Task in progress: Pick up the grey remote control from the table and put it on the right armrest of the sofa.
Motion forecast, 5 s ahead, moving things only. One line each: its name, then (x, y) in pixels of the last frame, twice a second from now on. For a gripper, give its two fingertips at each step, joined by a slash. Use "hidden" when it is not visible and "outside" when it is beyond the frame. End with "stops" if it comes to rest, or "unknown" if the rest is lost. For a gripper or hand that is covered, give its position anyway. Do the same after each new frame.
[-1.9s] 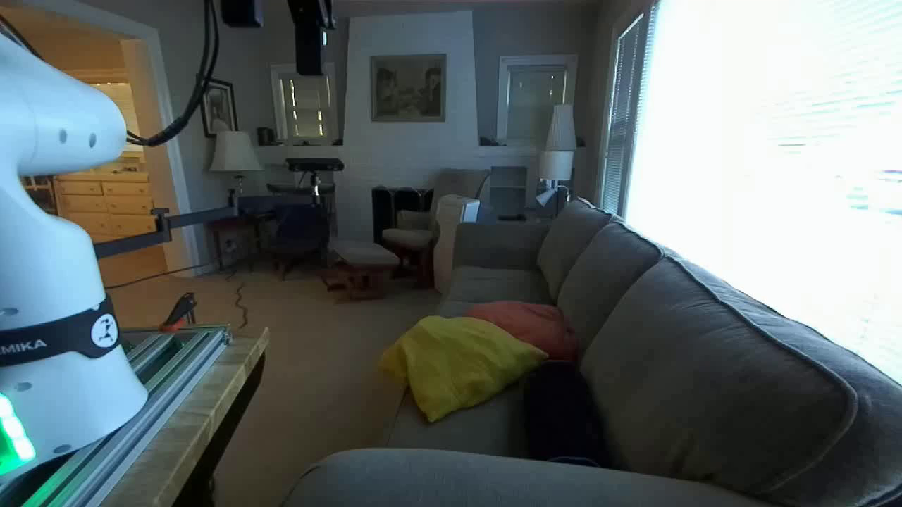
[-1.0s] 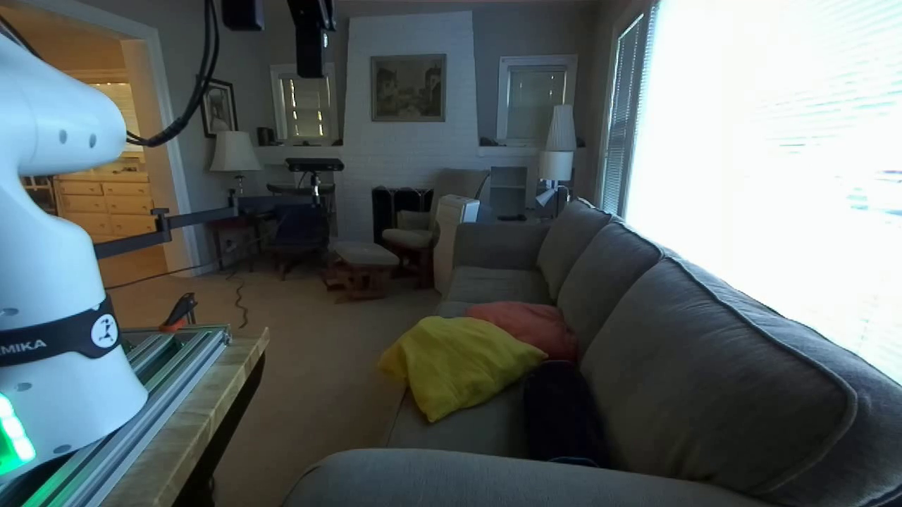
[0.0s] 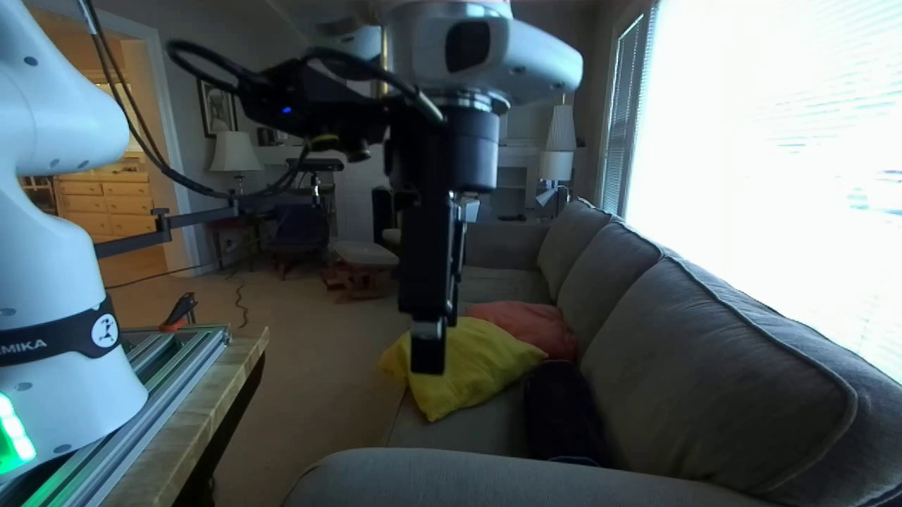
gripper: (429, 369)/(445, 328) outside/(504, 483) outside outside outside outside outside outside outside outside outside

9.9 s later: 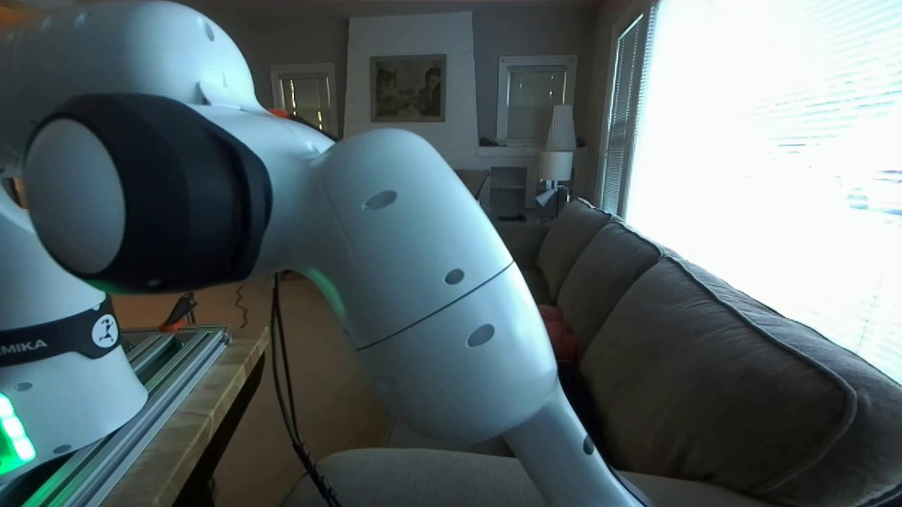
grey remote control: hidden hidden hidden hidden hidden hidden hidden hidden (653, 468) (643, 490) (640, 502)
gripper: outside outside outside outside outside outside outside outside (692, 493)/(637, 491) outside outside

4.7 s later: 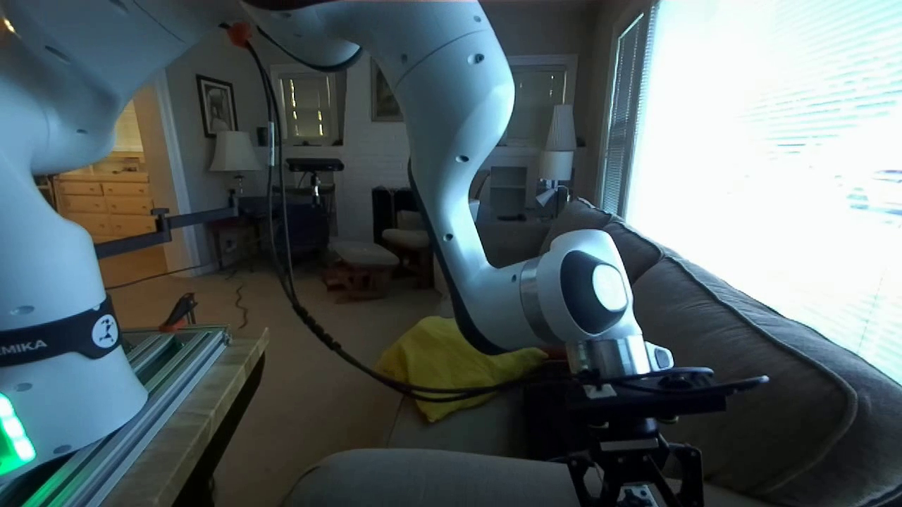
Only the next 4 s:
grey remote control: (638, 501) (642, 502) (639, 502) (631, 500) (626, 495) stops
gripper: outside outside outside outside outside outside (612, 470)/(542, 442) (556, 443)/(516, 406) (549, 445)/(528, 401)

